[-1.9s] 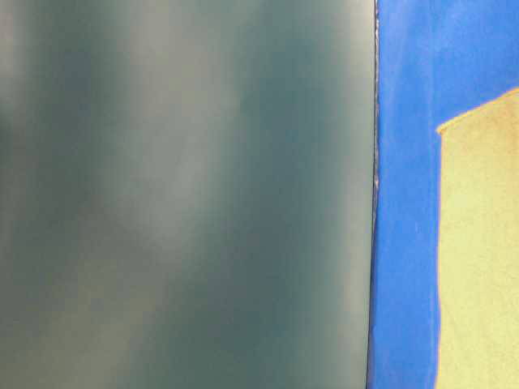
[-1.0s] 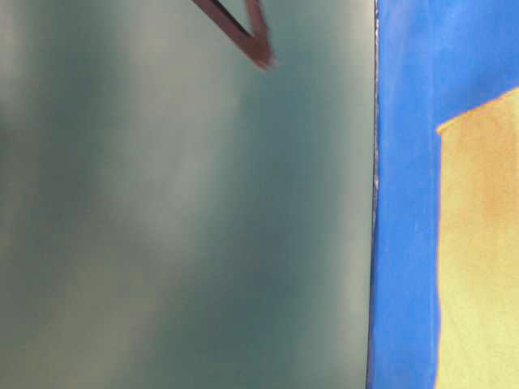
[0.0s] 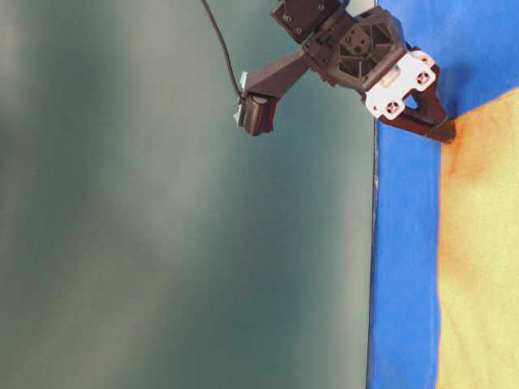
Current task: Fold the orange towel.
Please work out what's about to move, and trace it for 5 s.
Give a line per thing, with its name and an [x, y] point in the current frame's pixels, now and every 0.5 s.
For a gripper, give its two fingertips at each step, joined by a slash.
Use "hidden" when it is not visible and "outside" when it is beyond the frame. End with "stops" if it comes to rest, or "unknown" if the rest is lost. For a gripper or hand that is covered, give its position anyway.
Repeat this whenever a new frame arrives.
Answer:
orange towel: [481, 247] [472, 250] [463, 252] [459, 246] [488, 181] [511, 127] [513, 116] [514, 115] [516, 126] hidden hidden
right gripper: [450, 142]/[453, 134] [433, 139]/[435, 133] [416, 137]/[418, 132] [405, 130]/[407, 126] [468, 89]/[470, 88] [517, 57]/[517, 58] outside outside [517, 97]/[514, 99] [517, 101]/[517, 101] [517, 104]/[517, 103]

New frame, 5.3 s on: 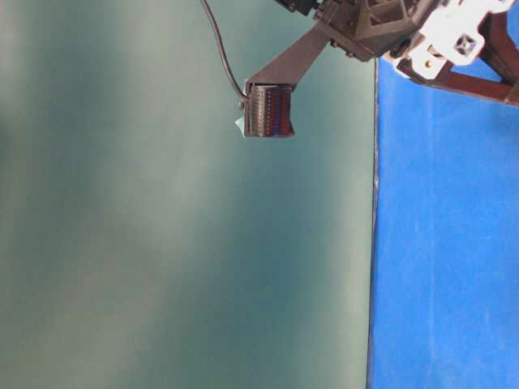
orange towel: hidden [500, 199] [417, 220] [407, 216] [393, 241] [378, 192] [400, 132] [415, 42] [454, 107] [453, 152] [452, 154]
right gripper: [517, 104]/[517, 102] [479, 94]/[480, 89] [342, 75]/[343, 70] [308, 75]/[311, 70] [283, 111]/[286, 107] [264, 157]/[266, 153] [262, 135]/[265, 131] [275, 75]/[277, 72] [332, 153]/[334, 149] [345, 188]/[347, 184] [344, 180]/[347, 175]
left gripper: outside outside outside outside outside [321, 240]/[312, 235] [332, 132]/[322, 129] [382, 18]/[371, 17] [498, 122]/[490, 118] [517, 234]/[513, 217] [517, 255]/[507, 215]

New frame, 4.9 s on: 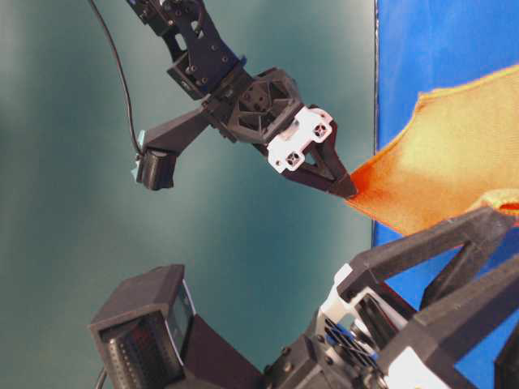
orange towel: [451, 152] [459, 161] [466, 170] [470, 174] [470, 174] [470, 174] [470, 174] [470, 174] [454, 172] [450, 173] [468, 168]
right gripper: [352, 196]/[354, 191] [314, 117]/[317, 113] [277, 37]/[280, 34] [280, 18]/[284, 15] [314, 42]/[318, 37] [377, 97]/[381, 91] [420, 129]/[422, 123] [431, 130]/[433, 125] [400, 128]/[402, 123] [392, 124]/[394, 119] [429, 106]/[432, 101]
left gripper: [517, 255]/[507, 215] outside outside outside [307, 306]/[298, 302] [363, 266]/[355, 262] [412, 234]/[406, 231] [427, 230]/[422, 227] [396, 233]/[391, 230] [386, 244]/[381, 240] [444, 269]/[438, 265]

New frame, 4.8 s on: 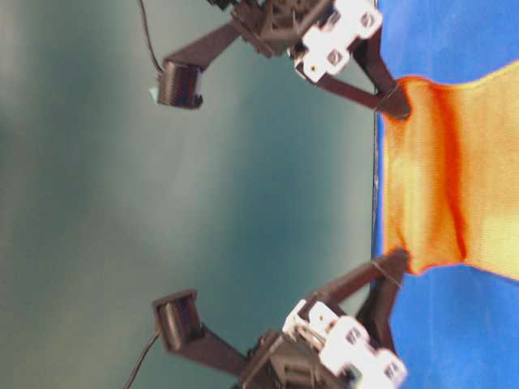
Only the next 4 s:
orange towel: [456, 173] [489, 158] [493, 162] [498, 166] stops
right gripper: [405, 117]/[407, 112] [471, 88]/[474, 82] [495, 88]/[496, 82] [517, 88]/[517, 83] [345, 55]/[358, 34] outside outside outside outside
left gripper: [405, 255]/[400, 251] [512, 293]/[504, 288] [515, 303]/[512, 283] [517, 312]/[517, 278] [356, 371]/[347, 360] outside outside outside outside

